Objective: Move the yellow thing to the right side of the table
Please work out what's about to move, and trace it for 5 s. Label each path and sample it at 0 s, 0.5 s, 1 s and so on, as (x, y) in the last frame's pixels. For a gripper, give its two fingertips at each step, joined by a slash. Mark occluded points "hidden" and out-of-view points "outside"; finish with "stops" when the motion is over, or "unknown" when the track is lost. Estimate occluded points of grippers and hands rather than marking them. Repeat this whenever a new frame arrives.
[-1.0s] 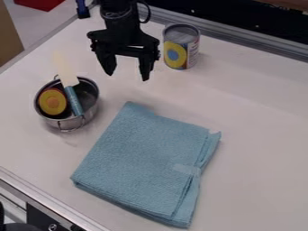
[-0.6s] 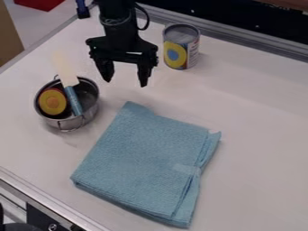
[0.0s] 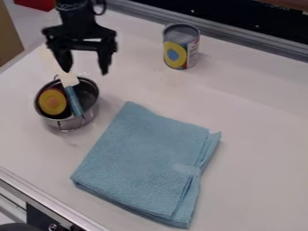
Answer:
yellow toy fruit half with red skin: (53, 101) (53, 101) (53, 101) (53, 101) (53, 101) (53, 101) (55, 101) (57, 101) (61, 102) stops
toy knife with blue handle: (68, 83) (68, 83) (68, 83) (68, 83) (68, 83) (68, 83) (69, 83) (70, 82) (74, 80) (75, 76) (75, 76)
black robot gripper: (67, 72)/(104, 74) (28, 83)/(66, 84) (21, 92)/(58, 91) (26, 94)/(63, 92) (31, 97)/(69, 94) (33, 99)/(71, 96) (38, 101)/(75, 98) (38, 108)/(76, 104) (41, 112)/(80, 109) (45, 112)/(79, 108) (46, 113)/(79, 109)

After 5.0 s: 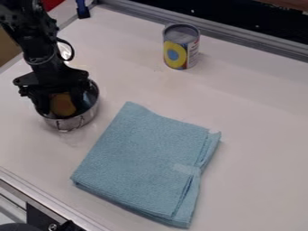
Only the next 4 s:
yellow toy fruit half with red skin: (63, 103) (61, 80) (73, 63) (110, 62) (154, 80) (195, 96) (232, 110) (229, 112) (225, 114)
black robot gripper: (46, 113)/(79, 109) (43, 90)/(77, 86) (55, 73)/(89, 69) (92, 72)/(126, 69) (137, 88)/(171, 88) (177, 104)/(212, 105) (213, 118)/(250, 121) (209, 118)/(248, 120) (204, 118)/(246, 119)

